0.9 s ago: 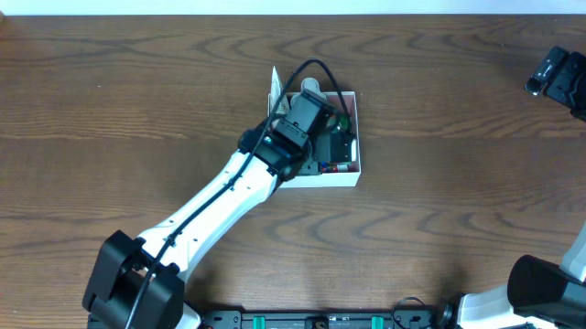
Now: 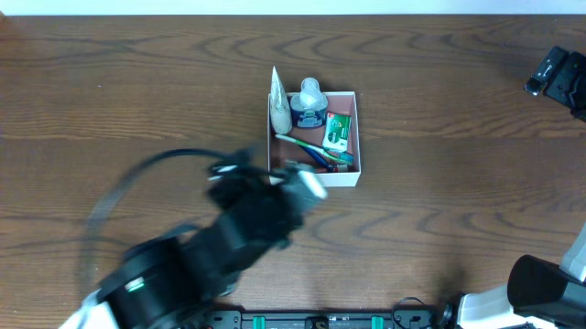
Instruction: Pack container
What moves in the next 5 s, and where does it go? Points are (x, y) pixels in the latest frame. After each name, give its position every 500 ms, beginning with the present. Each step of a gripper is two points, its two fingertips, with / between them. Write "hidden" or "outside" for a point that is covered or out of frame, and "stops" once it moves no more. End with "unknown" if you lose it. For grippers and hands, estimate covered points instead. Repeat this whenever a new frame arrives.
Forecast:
robot's left gripper: (273, 149)/(306, 198) (129, 177)/(200, 192) (125, 177)/(196, 183) (138, 173)/(206, 177) (153, 154)/(212, 162) (178, 172)/(230, 187) (172, 183)/(222, 193) (163, 186)/(214, 192) stops
robot's right gripper: (533, 78)/(584, 108) (533, 78)/(584, 108) (533, 78)/(584, 108) (533, 78)/(584, 108) (533, 78)/(584, 108) (533, 78)/(584, 108) (533, 78)/(584, 108) (533, 78)/(584, 108) (533, 78)/(584, 108) (533, 78)/(584, 108) (507, 85)/(565, 110)

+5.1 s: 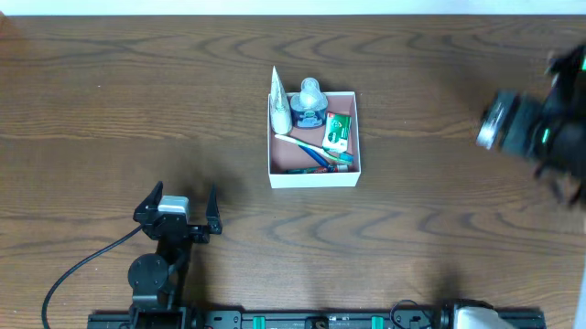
robot's right gripper: (486, 105)/(547, 125) (438, 173)/(489, 179) (429, 166)/(481, 155) (436, 173)/(488, 168) (433, 179)/(483, 177) (432, 183)/(482, 182) stops

